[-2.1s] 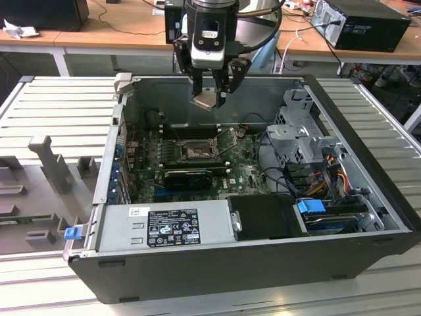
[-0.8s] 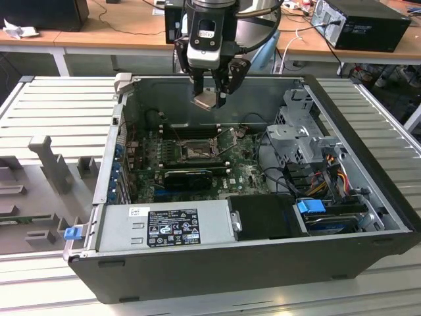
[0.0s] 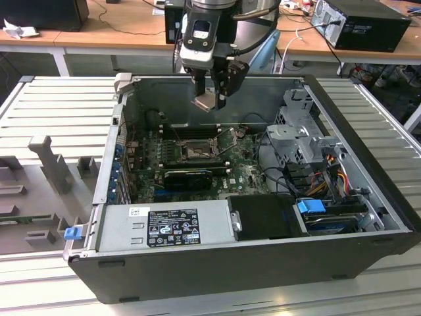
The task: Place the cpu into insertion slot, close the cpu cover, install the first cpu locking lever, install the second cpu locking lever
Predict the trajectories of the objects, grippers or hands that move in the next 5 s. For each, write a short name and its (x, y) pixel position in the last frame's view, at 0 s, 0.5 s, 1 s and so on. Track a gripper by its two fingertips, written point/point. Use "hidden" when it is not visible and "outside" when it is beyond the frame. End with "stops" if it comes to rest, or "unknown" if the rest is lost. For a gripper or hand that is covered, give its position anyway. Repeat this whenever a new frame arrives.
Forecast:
square silver CPU: (207, 101) (208, 102) (208, 102) (209, 103) (209, 104) (210, 105) (210, 106) (210, 108) (210, 111) stops
gripper: (219, 110)/(202, 99) (218, 111)/(203, 99) (218, 113)/(204, 100) (217, 114)/(206, 101) (217, 115)/(208, 101) (216, 116)/(209, 101) (215, 117)/(210, 103) (215, 119)/(210, 104) (215, 121)/(210, 107) (214, 123)/(210, 108) (214, 125)/(210, 110)

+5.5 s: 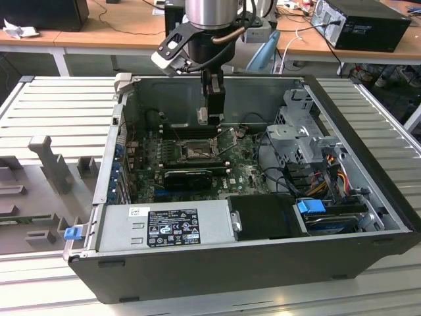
square silver CPU: (210, 116) (209, 120) (209, 122) (209, 124) (208, 125) (208, 126) (208, 128) (208, 129) (207, 130) stops
gripper: (213, 126)/(211, 112) (213, 132)/(210, 117) (212, 133)/(210, 119) (212, 135)/(210, 120) (212, 136)/(210, 121) (212, 137)/(209, 122) (211, 139)/(209, 124) (210, 140)/(208, 125) stops

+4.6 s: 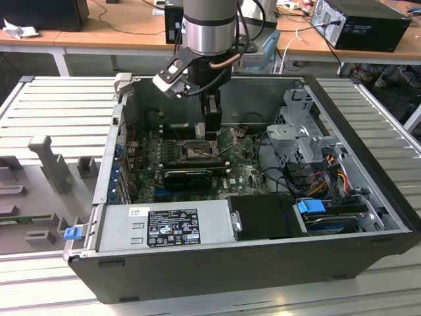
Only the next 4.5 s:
square silver CPU: (207, 130) (206, 133) (206, 136) (205, 138) stops
gripper: (210, 141)/(208, 127) (209, 144)/(207, 129) (209, 147)/(207, 133) (209, 149)/(206, 135) stops

